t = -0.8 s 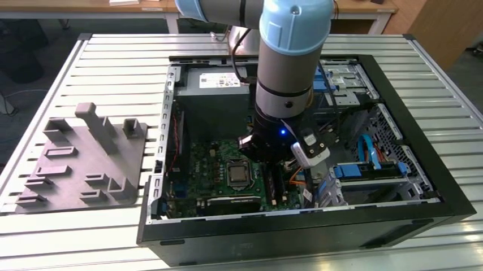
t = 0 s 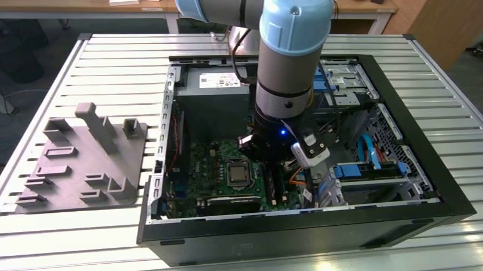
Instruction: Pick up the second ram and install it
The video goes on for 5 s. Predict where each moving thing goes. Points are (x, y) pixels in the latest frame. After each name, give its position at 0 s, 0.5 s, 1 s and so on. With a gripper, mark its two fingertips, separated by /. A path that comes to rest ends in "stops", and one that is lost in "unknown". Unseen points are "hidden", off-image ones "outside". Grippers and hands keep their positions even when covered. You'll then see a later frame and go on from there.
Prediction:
gripper: (273, 171)/(268, 171) (273, 169)/(268, 169) (274, 164)/(269, 164) (272, 161)/(272, 161) (272, 160)/(272, 160) (272, 160)/(272, 160) (272, 160)/(272, 160) (271, 160)/(271, 160) (271, 163)/(271, 163) (271, 166)/(271, 166) (271, 167)/(271, 167)

